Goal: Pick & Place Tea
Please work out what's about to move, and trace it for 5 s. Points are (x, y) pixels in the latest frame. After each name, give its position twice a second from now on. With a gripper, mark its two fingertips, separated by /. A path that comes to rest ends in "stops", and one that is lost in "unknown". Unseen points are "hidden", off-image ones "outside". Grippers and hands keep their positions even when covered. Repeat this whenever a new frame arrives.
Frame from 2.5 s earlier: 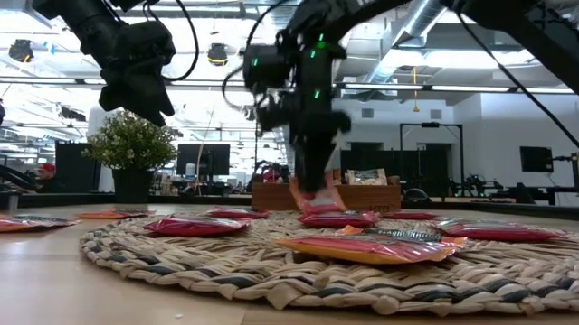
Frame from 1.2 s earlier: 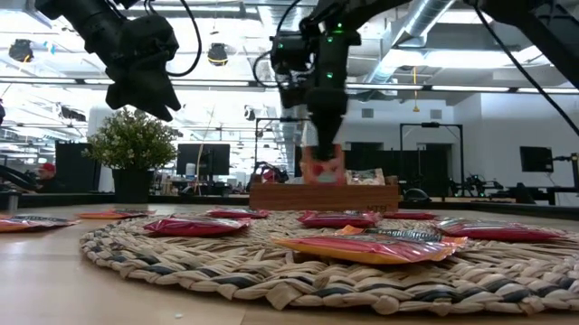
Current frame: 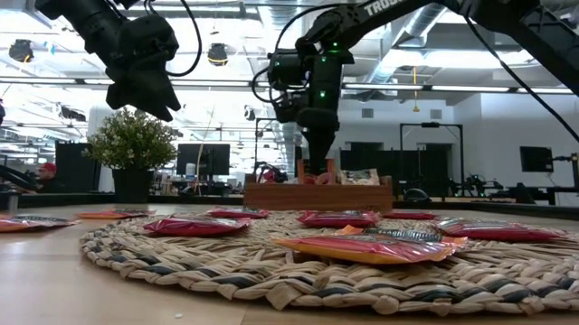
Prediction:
robot's left gripper: (173, 120)/(179, 110) (173, 120)/(179, 110) (173, 120)/(179, 110) (173, 120)/(179, 109) (171, 121)/(177, 111) (171, 120)/(178, 109) (196, 70)/(196, 46) (263, 54)/(264, 21) (233, 97)/(237, 71) (171, 73)/(168, 51) (73, 63)/(48, 33)
robot's right gripper: (313, 171)/(313, 171) (317, 172)/(317, 172) (319, 172)/(319, 172) (320, 155)/(320, 155) (365, 104)/(361, 109) (438, 116)/(432, 122) (496, 110)/(486, 116) (504, 104)/(498, 114) (501, 26)/(491, 41) (500, 10)/(497, 14) (370, 68)/(370, 70)

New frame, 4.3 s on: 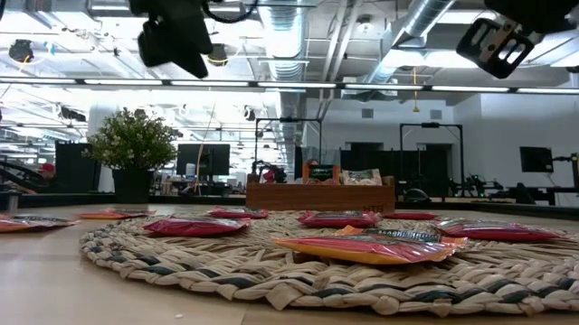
robot's left gripper: (207, 75)/(209, 53) (105, 70)/(89, 43) (52, 76)/(21, 46) (59, 78)/(29, 52) (80, 75)/(54, 53) (72, 76)/(47, 50) (73, 77)/(47, 52) (71, 83)/(46, 58) (71, 84)/(46, 60) (70, 84)/(45, 60) (65, 85)/(39, 59)
robot's right gripper: outside/(506, 2) (397, 30)/(397, 30) (397, 92)/(400, 105) (386, 110)/(390, 120) (370, 110)/(383, 135) (391, 108)/(409, 140) (378, 109)/(399, 140) (374, 130)/(396, 158) (398, 200)/(425, 231) (377, 173)/(403, 203) (377, 208)/(392, 223)

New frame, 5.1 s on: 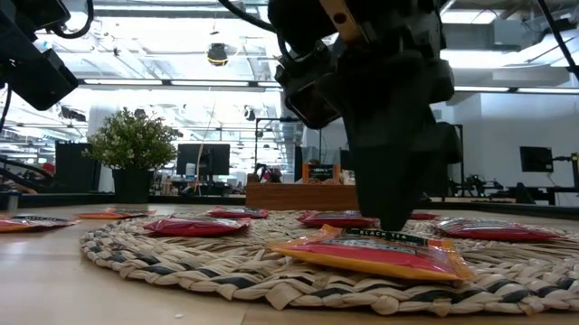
orange tea packet: (376, 254) (376, 254) (376, 254) (376, 254) (367, 259) (360, 250) (351, 239) (367, 231) (359, 239) stops
round woven placemat: (355, 257) (355, 257) (355, 257) (355, 257) (348, 262) (346, 264) (346, 264) (362, 253) stops
robot's right gripper: (376, 212)/(391, 226) (383, 218)/(396, 229) (372, 211)/(386, 225) (375, 218)/(389, 229) (385, 266)/(400, 271) (377, 265)/(388, 267) (390, 268)/(390, 268) (396, 247)/(396, 247) (379, 217)/(379, 217) (387, 214)/(387, 214) (396, 208)/(405, 213)

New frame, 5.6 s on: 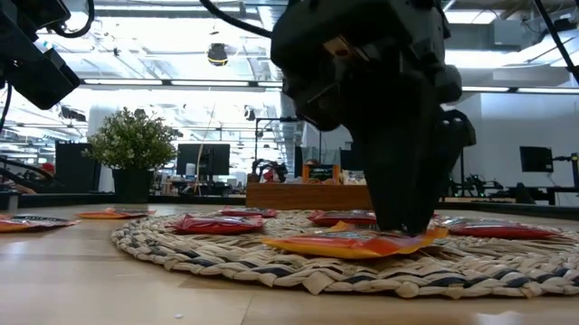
orange tea packet: (356, 241) (373, 241) (384, 235) (403, 177) (380, 153) (346, 139) (325, 137) (325, 153) (324, 170) (320, 166) (316, 168)
robot's left gripper: (68, 85)/(42, 61) (72, 85)/(47, 61) (72, 85)/(47, 62) (72, 85)/(47, 62) (77, 82)/(53, 59) (94, 77)/(77, 55) (114, 67)/(104, 46) stops
robot's right gripper: (392, 225)/(413, 231) (412, 243)/(423, 245) (423, 246)/(424, 246) (413, 166)/(413, 166) (350, 53)/(350, 53) (325, 104)/(325, 104) (330, 115)/(330, 115) (330, 136)/(330, 136) (326, 153)/(326, 153) (320, 147)/(320, 147) (315, 149)/(315, 149)

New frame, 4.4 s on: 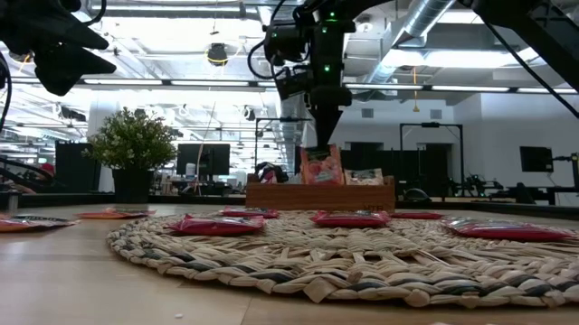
orange tea packet: (321, 166) (315, 165) (321, 177) (321, 180) stops
robot's left gripper: (115, 66)/(107, 45) (116, 66)/(107, 45) (116, 66)/(107, 45) (116, 66)/(107, 45) (115, 66)/(106, 45) (114, 57)/(104, 31) (136, 52)/(133, 27) (183, 63)/(185, 39) (161, 142)/(161, 135) (152, 169)/(151, 163) (146, 177)/(139, 171)
robot's right gripper: (321, 148)/(321, 148) (313, 147)/(313, 147) (323, 159)/(323, 159) (324, 160)/(324, 160) (348, 143)/(346, 144) (375, 87)/(374, 91) (431, 92)/(432, 99) (438, 73)/(436, 82) (457, 47)/(453, 58) (457, 58)/(453, 69) (457, 59)/(453, 70)

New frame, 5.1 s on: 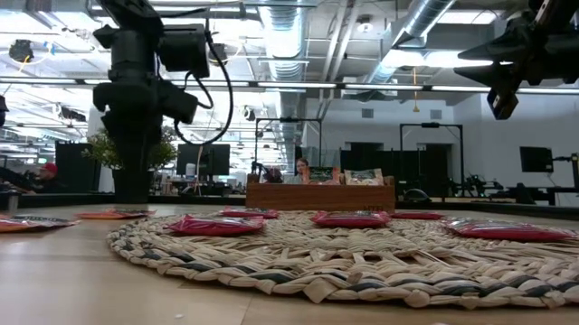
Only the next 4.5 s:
orange tea packet: (115, 214) (115, 214) (120, 213) (131, 208) (155, 195) (180, 181) (211, 158) (266, 116) (309, 138) (318, 155)
robot's left gripper: (140, 183)/(133, 178) (147, 196)/(133, 192) (139, 220)/(125, 220) (134, 221)/(128, 222) (148, 210)/(148, 210) (142, 200)/(142, 200) (209, 137)/(209, 137) (266, 88)/(266, 88) (316, 110)/(316, 110) (311, 141)/(311, 141)
robot's right gripper: (457, 59)/(453, 70) (457, 60)/(453, 70) (457, 61)/(454, 71) (457, 64)/(454, 74) (457, 64)/(454, 75) (457, 64)/(454, 75) (457, 64)/(454, 75) (450, 74)/(449, 83) stops

